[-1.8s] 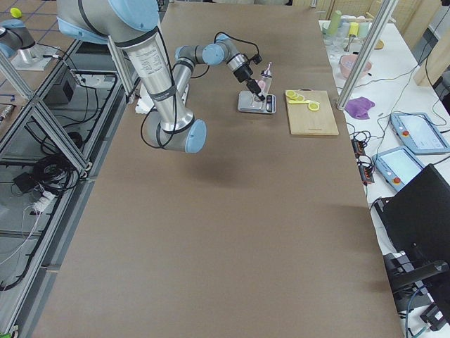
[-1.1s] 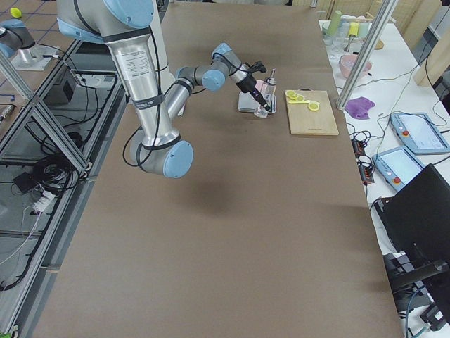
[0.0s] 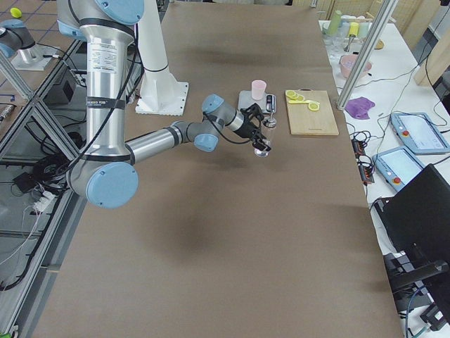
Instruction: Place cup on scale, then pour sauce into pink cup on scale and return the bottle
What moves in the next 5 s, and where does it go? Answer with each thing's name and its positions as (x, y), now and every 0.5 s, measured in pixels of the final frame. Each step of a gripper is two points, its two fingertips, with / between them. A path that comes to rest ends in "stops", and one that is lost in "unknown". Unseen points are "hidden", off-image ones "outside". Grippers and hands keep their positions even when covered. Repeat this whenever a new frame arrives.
clear glass sauce bottle with metal spout: (266, 137) (267, 159) (268, 180) (268, 193) (265, 198) (263, 200) (261, 201) (259, 203) stops
robot's right gripper: (265, 139)/(269, 148) (274, 165)/(278, 176) (273, 185)/(276, 198) (269, 192)/(271, 206) (268, 198)/(270, 211) (266, 199)/(267, 213) (263, 202)/(264, 215) (261, 203)/(262, 216) (260, 205)/(261, 218) stops

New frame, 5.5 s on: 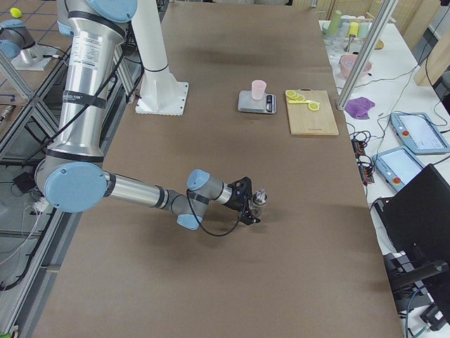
robot's right gripper: (258, 202)/(259, 221) (256, 201)/(258, 220) (251, 200)/(253, 219) (241, 201)/(243, 221) (228, 209)/(231, 231) (228, 225)/(231, 247) (260, 234)/(264, 260) (290, 227)/(294, 254) (287, 210)/(292, 235) (261, 216)/(265, 241) (246, 226)/(248, 252)

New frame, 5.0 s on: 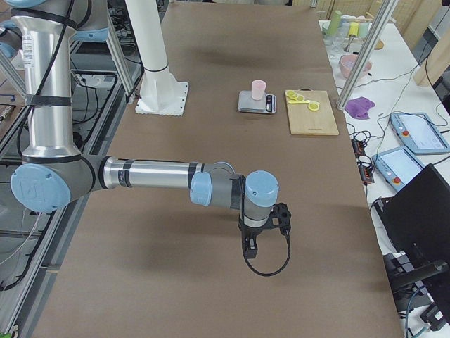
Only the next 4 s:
robot's right gripper: (246, 226)/(248, 252) (245, 226)/(248, 252) (242, 225)/(244, 251) (241, 220)/(243, 246) (240, 218)/(243, 243) (239, 218)/(241, 244) (238, 218)/(241, 243) (237, 216)/(240, 242) (234, 214)/(237, 240)

